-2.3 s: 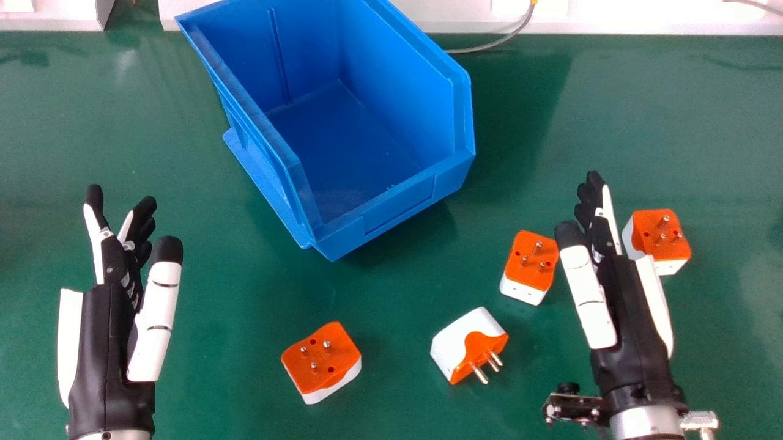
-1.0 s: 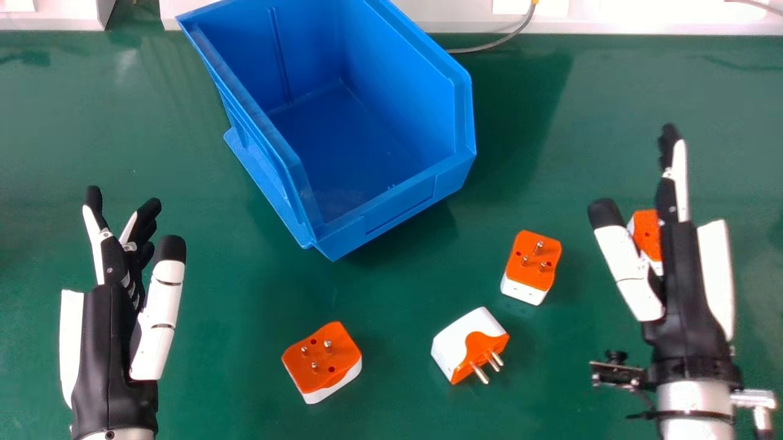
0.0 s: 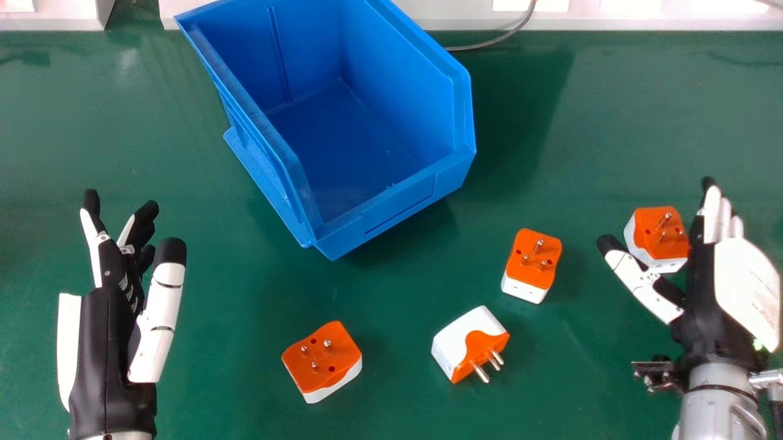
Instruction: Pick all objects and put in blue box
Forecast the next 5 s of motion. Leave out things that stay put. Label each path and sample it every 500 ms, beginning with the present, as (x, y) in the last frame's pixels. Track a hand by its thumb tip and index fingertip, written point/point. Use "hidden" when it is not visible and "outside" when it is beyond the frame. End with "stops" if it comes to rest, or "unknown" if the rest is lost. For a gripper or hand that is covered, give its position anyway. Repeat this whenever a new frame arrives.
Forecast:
orange and white plug adapter: (658, 242) (658, 242) (662, 243) (664, 244) (665, 242) (681, 230) (684, 237) (678, 226) (640, 184) (545, 155) (448, 138)
right robot hand: (604, 242)/(707, 182) (607, 243)/(700, 194) (617, 241)/(707, 188) (622, 252)/(705, 189) (625, 261)/(696, 196) (653, 251)/(697, 207) (655, 262)/(700, 217) (645, 255)/(696, 204) (605, 221)/(662, 154) (514, 201)/(563, 116) (428, 186)/(460, 98)

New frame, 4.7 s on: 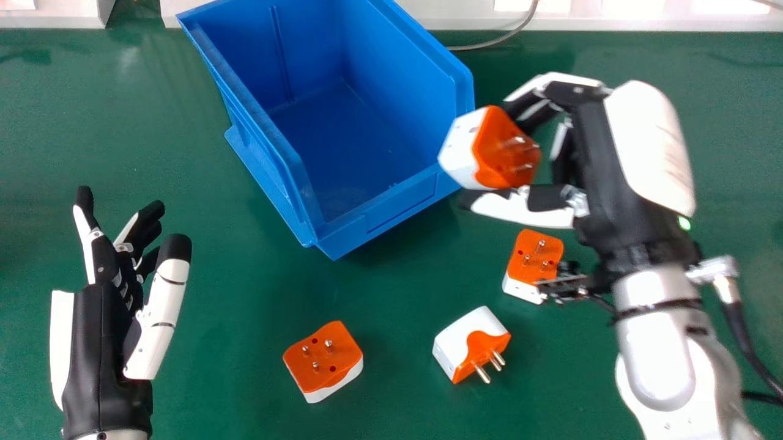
orange and white plug adapter: (489, 150) (421, 130) (374, 88) (377, 109) (380, 130) (355, 139) stops
left robot hand: (177, 238)/(84, 191) (175, 248)/(83, 200) (174, 248)/(83, 199) (169, 253)/(78, 205) (165, 258)/(72, 211) (170, 255)/(73, 208) (172, 250)/(77, 205) (181, 244)/(92, 198) (187, 238)/(99, 189) (182, 231)/(95, 182) (179, 231)/(91, 181)
right robot hand: (462, 199)/(503, 109) (405, 177)/(432, 92) (363, 134)/(382, 50) (358, 129)/(368, 54) (352, 123)/(354, 58) (339, 122)/(347, 56) (315, 99)/(326, 25) (402, 170)/(427, 87) (487, 211)/(537, 86) (515, 276)/(552, 171) (524, 295)/(552, 205)

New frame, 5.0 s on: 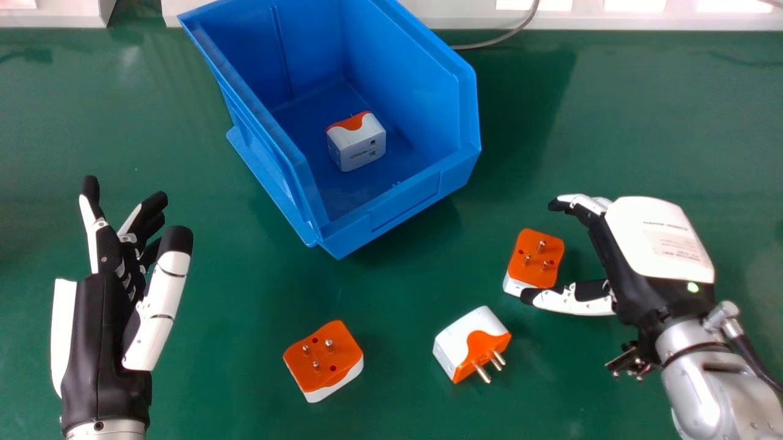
orange and white plug adapter: (532, 266) (531, 259) (526, 258) (523, 256) (520, 250) (525, 251) (536, 255) (510, 181) (421, 102) (353, 92) (348, 102)
right robot hand: (524, 295)/(552, 205) (530, 298)/(557, 213) (523, 297)/(547, 210) (517, 295)/(536, 209) (511, 291)/(524, 211) (516, 294)/(526, 214) (529, 301)/(539, 218) (500, 236)/(514, 131) (417, 161)/(422, 47) (354, 139)/(351, 39) (352, 144)/(349, 58)

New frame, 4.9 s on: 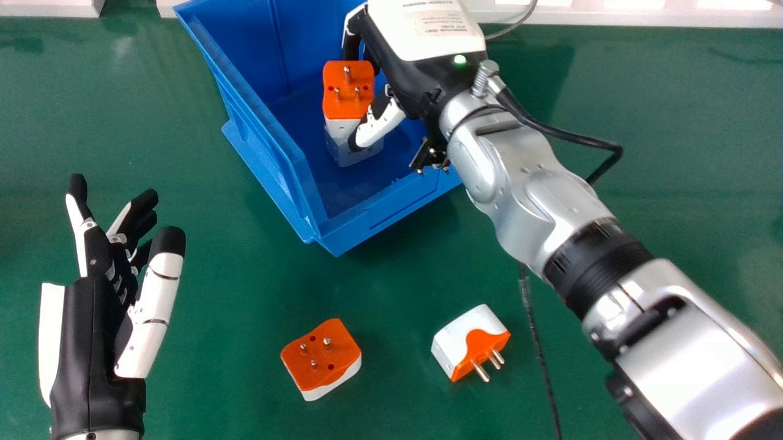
orange and white plug adapter: (349, 101) (346, 104) (341, 114) (328, 143) (321, 161) stops
left robot hand: (170, 231)/(77, 178) (174, 238)/(80, 188) (174, 238)/(80, 192) (173, 234)/(77, 187) (174, 230)/(78, 182) (180, 227)/(84, 176) (186, 223)/(91, 171) (187, 222)/(94, 169) (185, 222)/(92, 169) stops
right robot hand: (352, 144)/(349, 57) (350, 145)/(349, 62) (346, 156)/(341, 73) (327, 145)/(328, 29) (329, 135)/(338, 2) (396, 199)/(416, 61) (458, 317)/(466, 182) (482, 367)/(469, 240) (486, 374)/(453, 255) (493, 386)/(444, 277) (501, 384)/(448, 285)

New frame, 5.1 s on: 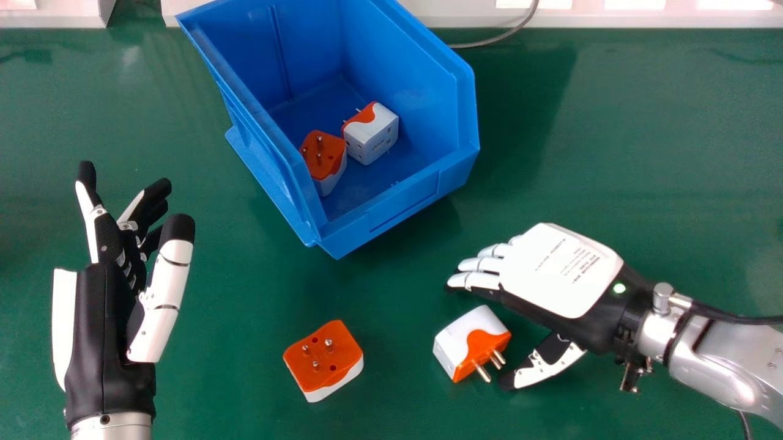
orange and white plug adapter: (368, 133) (368, 133) (368, 133) (368, 133) (368, 133) (368, 133) (365, 129) (351, 108) (338, 99) (335, 98) (333, 104)
orange and white plug adapter: (471, 345) (471, 345) (464, 342) (466, 347) (456, 290) (445, 234) (429, 183) (387, 159) (370, 151) (367, 150) (362, 158)
right robot hand: (503, 383)/(449, 286) (499, 381)/(444, 286) (493, 380)/(448, 306) (494, 384)/(454, 314) (480, 327)/(450, 256) (465, 270)/(446, 197) (440, 203)/(431, 130) (371, 96)/(371, 30) (346, 77)/(345, 16) (339, 70)/(343, 5) (339, 161)/(385, 16)

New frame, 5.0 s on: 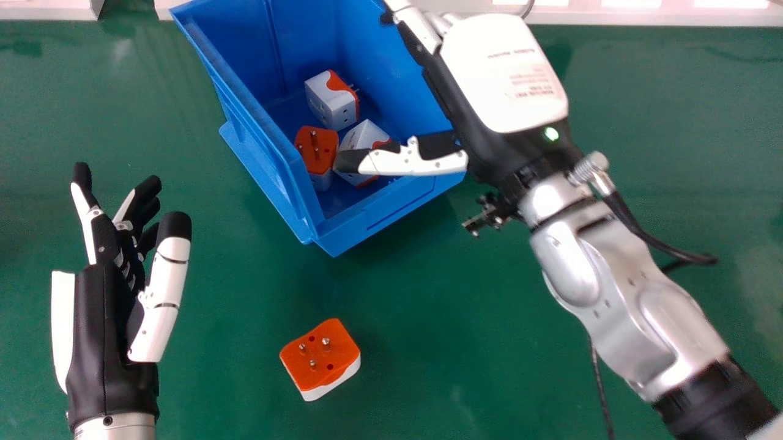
orange and white plug adapter: (323, 362) (323, 362) (323, 362) (323, 362) (323, 362) (323, 362) (323, 362) (319, 373) (356, 314) (394, 255) (423, 208)
left robot hand: (176, 218)/(81, 167) (176, 219)/(80, 169) (171, 217)/(75, 168) (166, 215)/(71, 167) (163, 217)/(65, 170) (159, 219)/(59, 172) (153, 215)/(55, 170) (154, 211)/(56, 166) stops
right robot hand: (339, 161)/(385, 16) (399, 307)/(412, 137) (389, 372)/(357, 227) (379, 438)/(302, 318) (355, 435)/(288, 319) (332, 431)/(274, 320) (338, 417)/(294, 325) (333, 406)/(301, 346) (364, 351)/(345, 281) (395, 296)/(388, 217) (420, 252)/(423, 165)

